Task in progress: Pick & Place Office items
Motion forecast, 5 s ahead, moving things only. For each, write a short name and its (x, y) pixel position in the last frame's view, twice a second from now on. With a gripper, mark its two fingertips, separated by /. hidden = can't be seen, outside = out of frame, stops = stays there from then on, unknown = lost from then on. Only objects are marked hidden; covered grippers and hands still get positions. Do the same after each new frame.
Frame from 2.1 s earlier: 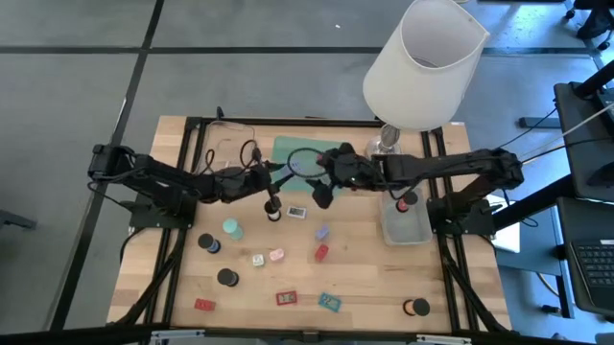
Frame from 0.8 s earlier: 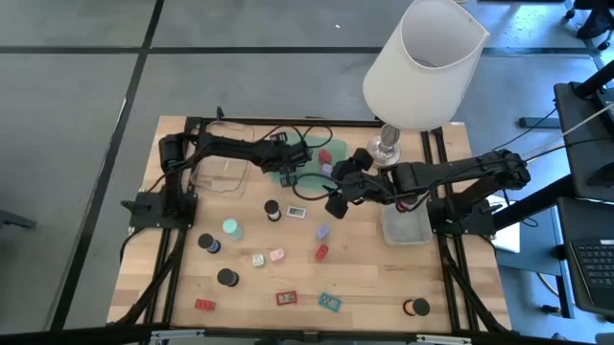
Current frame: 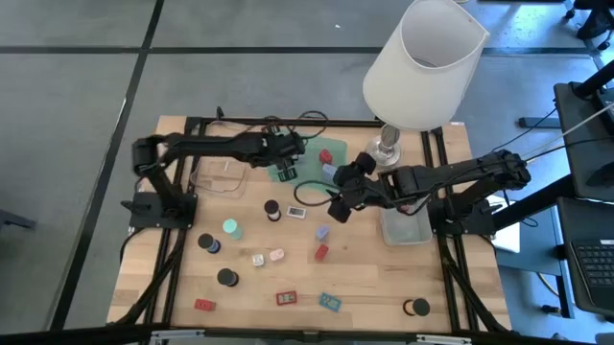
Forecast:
lavender block: (321, 232) (321, 232) (321, 232) (321, 232) (321, 230) (317, 211) (312, 169) hidden hidden hidden hidden
robot's left gripper: (286, 147)/(289, 156) (278, 184)/(280, 193) (254, 188)/(258, 196) (253, 193)/(257, 201) (253, 193)/(257, 201) (253, 194)/(257, 202) (253, 194)/(257, 202) (253, 195)/(256, 203) (252, 195)/(256, 203) (252, 195)/(256, 203) (265, 198)/(267, 213)
robot's right gripper: (327, 191)/(337, 174) (340, 229)/(340, 210) (328, 239)/(321, 221) (327, 235)/(319, 219) (325, 235)/(320, 225) (319, 218)/(318, 211) (311, 173)/(314, 167) (321, 180)/(325, 174) (331, 182)/(334, 176) (328, 183)/(335, 171) (321, 173)/(328, 158)

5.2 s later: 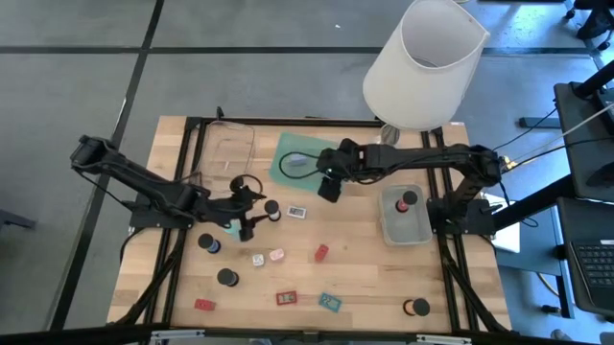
white bottle with black cap: (272, 211) (273, 210) (269, 209) hidden hidden hidden hidden (275, 202) (287, 195) (295, 181) (295, 181)
robot's left gripper: (267, 197)/(271, 214) (276, 193)/(281, 210) (278, 198)/(282, 215) (277, 197)/(279, 215) (263, 205)/(258, 221) (264, 200)/(258, 216) (266, 201)/(261, 216) (278, 200)/(276, 209) (291, 188)/(290, 198) (299, 175)/(300, 187) (296, 174)/(297, 186)
robot's right gripper: (324, 179)/(331, 164) (332, 194)/(337, 178) (332, 194)/(337, 179) (332, 195)/(337, 179) (332, 195)/(338, 179) (332, 195)/(337, 179) (332, 195)/(337, 179) (332, 194)/(337, 179) (339, 189)/(344, 175) (354, 198)/(362, 186) (322, 204)/(327, 188)

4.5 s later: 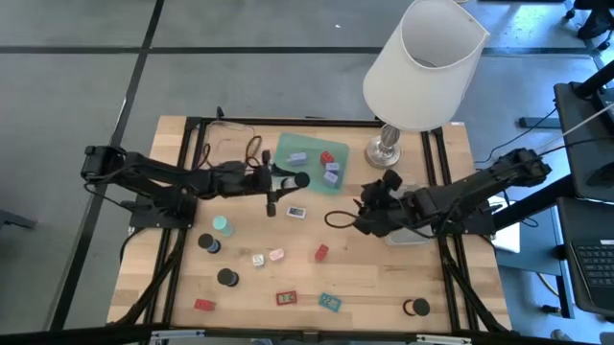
white bottle with black cap: (295, 181) (295, 181) (293, 186) (299, 190) (303, 198) (299, 223) (297, 228) (298, 230) stops
robot's left gripper: (299, 175)/(300, 187) (296, 174)/(297, 186) (294, 177)/(294, 190) (301, 182)/(302, 194) (307, 192)/(307, 203) (304, 218)/(302, 227) (303, 223)/(300, 231) (305, 228)/(302, 236) stops
robot's right gripper: (354, 198)/(362, 186) (322, 204)/(327, 188) (312, 204)/(317, 178) (306, 204)/(311, 177) (314, 218)/(319, 194) (325, 237)/(319, 210) (321, 235)/(311, 212) (316, 238)/(304, 217) (314, 242)/(301, 220) (311, 242)/(298, 221) (309, 240)/(299, 222)

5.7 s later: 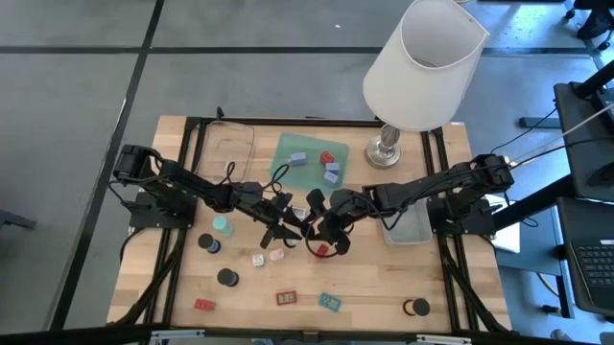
white bottle with black cap: (299, 235) (300, 236) (301, 237) hidden hidden hidden hidden hidden hidden (393, 199) (393, 199)
robot's left gripper: (306, 229)/(302, 237) (306, 228)/(302, 238) (307, 224)/(302, 238) (308, 204)/(305, 218) stops
robot's right gripper: (308, 239)/(300, 226) (308, 240)/(300, 227) (308, 240)/(301, 226) (326, 231)/(321, 215) (382, 214)/(388, 201) (390, 202)/(400, 191) (392, 204)/(401, 193) (391, 202)/(401, 190) (393, 196)/(407, 181) (401, 241)/(416, 231) (404, 284)/(422, 279)

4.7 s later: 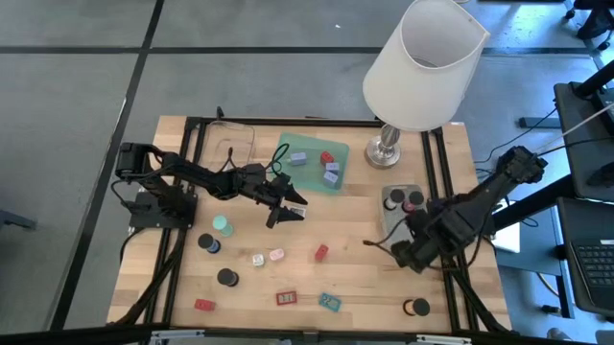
robot's right gripper: (410, 254)/(427, 248) (408, 294)/(426, 288) (403, 304)/(420, 297) (406, 302)/(423, 296) (406, 305)/(429, 299) (407, 311)/(431, 306) (408, 318)/(431, 312) (412, 317)/(427, 313) (413, 294)/(427, 290) (410, 243)/(424, 239) (415, 230)/(429, 223)

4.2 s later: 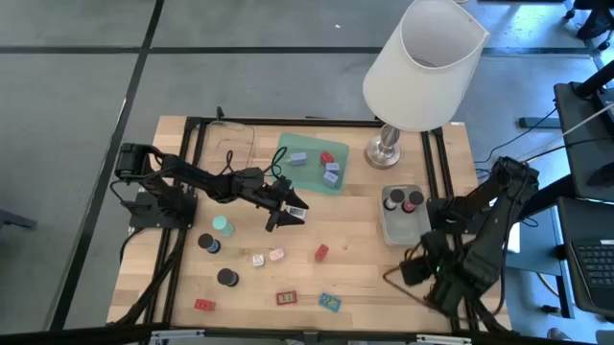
robot's left gripper: (309, 209)/(305, 222) (309, 209)/(305, 222) (309, 208)/(305, 222) (309, 208)/(305, 222) (309, 208)/(305, 222) (309, 209)/(305, 222) (309, 209)/(305, 222) (309, 209)/(305, 222) (309, 209)/(305, 222) (308, 218)/(299, 233) (305, 231)/(294, 249)
robot's right gripper: (417, 265)/(431, 261) (407, 235)/(421, 230) (411, 229)/(423, 222) (410, 225)/(422, 218) (406, 223)/(418, 216) (394, 224)/(405, 217) (390, 220)/(402, 213) (388, 216)/(400, 208) (389, 213)/(406, 203) (360, 200)/(375, 186) (345, 240)/(350, 217)

